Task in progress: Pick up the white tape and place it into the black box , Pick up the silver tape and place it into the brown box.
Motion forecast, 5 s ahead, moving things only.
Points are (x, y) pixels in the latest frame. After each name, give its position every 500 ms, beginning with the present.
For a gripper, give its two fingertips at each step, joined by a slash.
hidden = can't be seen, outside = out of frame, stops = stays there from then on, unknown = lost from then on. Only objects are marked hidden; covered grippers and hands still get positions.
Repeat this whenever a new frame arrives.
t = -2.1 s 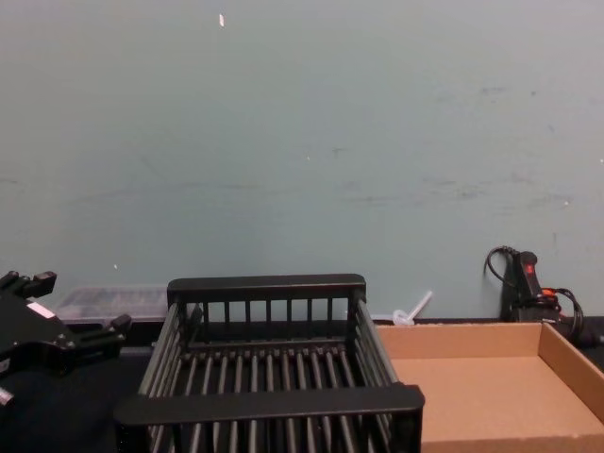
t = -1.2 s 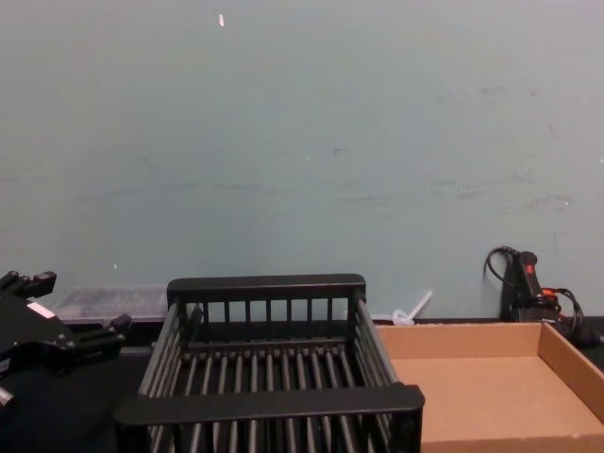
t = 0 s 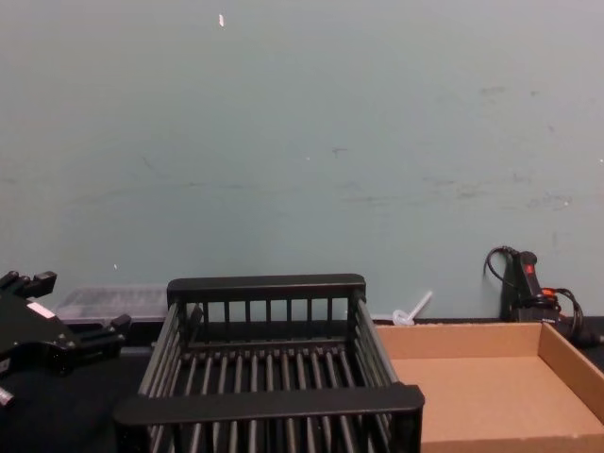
white tape roll: hidden hidden hidden (558, 412) (493, 354) (426, 324) (369, 309) (334, 304) (322, 346) (323, 410) (324, 413)
right gripper: outside outside outside outside (515, 324)/(526, 314) (449, 295)/(460, 285) (392, 280)/(403, 271) (357, 276)/(369, 266) (343, 277)/(358, 266) (335, 281)/(365, 262) (322, 290)/(378, 257)

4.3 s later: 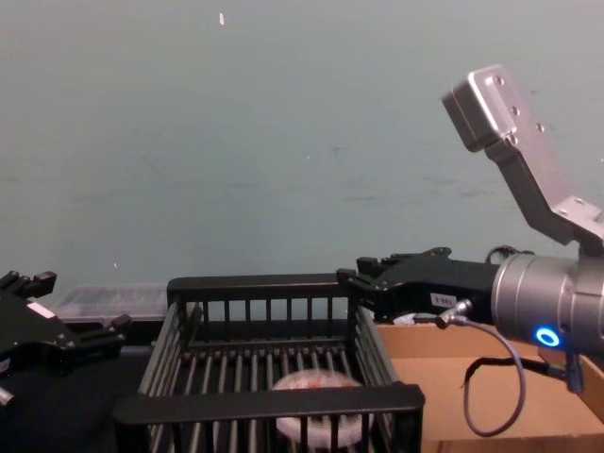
right gripper: (340, 277)/(361, 264) (327, 286)/(373, 259) (325, 290)/(385, 255) (336, 286)/(398, 252) (385, 305)/(446, 267) (445, 375)/(504, 327) (486, 430)/(544, 398) (514, 451)/(572, 448) outside outside outside

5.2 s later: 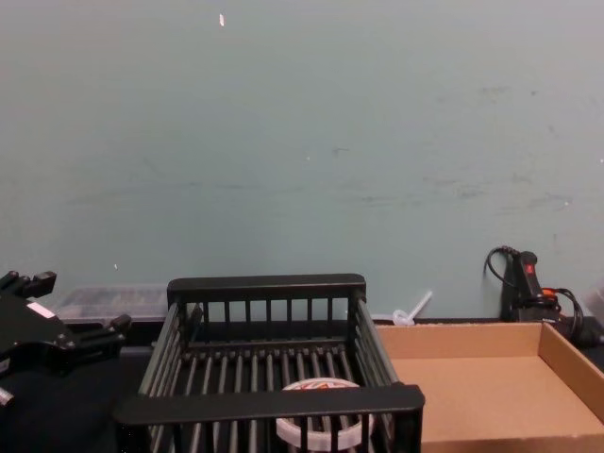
silver tape roll: hidden hidden hidden hidden hidden hidden (499, 407) (500, 380) (503, 361) (507, 360) (508, 378)
right gripper: outside outside outside outside outside outside (503, 381)/(519, 370) (504, 357)/(520, 347) (507, 340)/(523, 330) (512, 338)/(528, 329) (502, 342)/(538, 325)

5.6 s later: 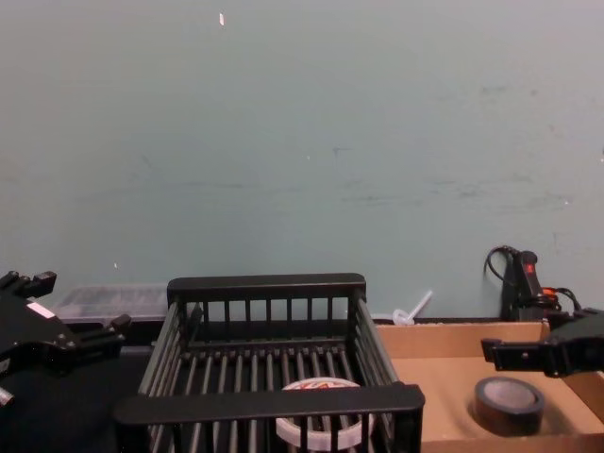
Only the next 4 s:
right gripper: (486, 349)/(551, 319) (514, 334)/(578, 307) (539, 325)/(601, 300) (554, 339)/(602, 311) (566, 350)/(602, 320) stops

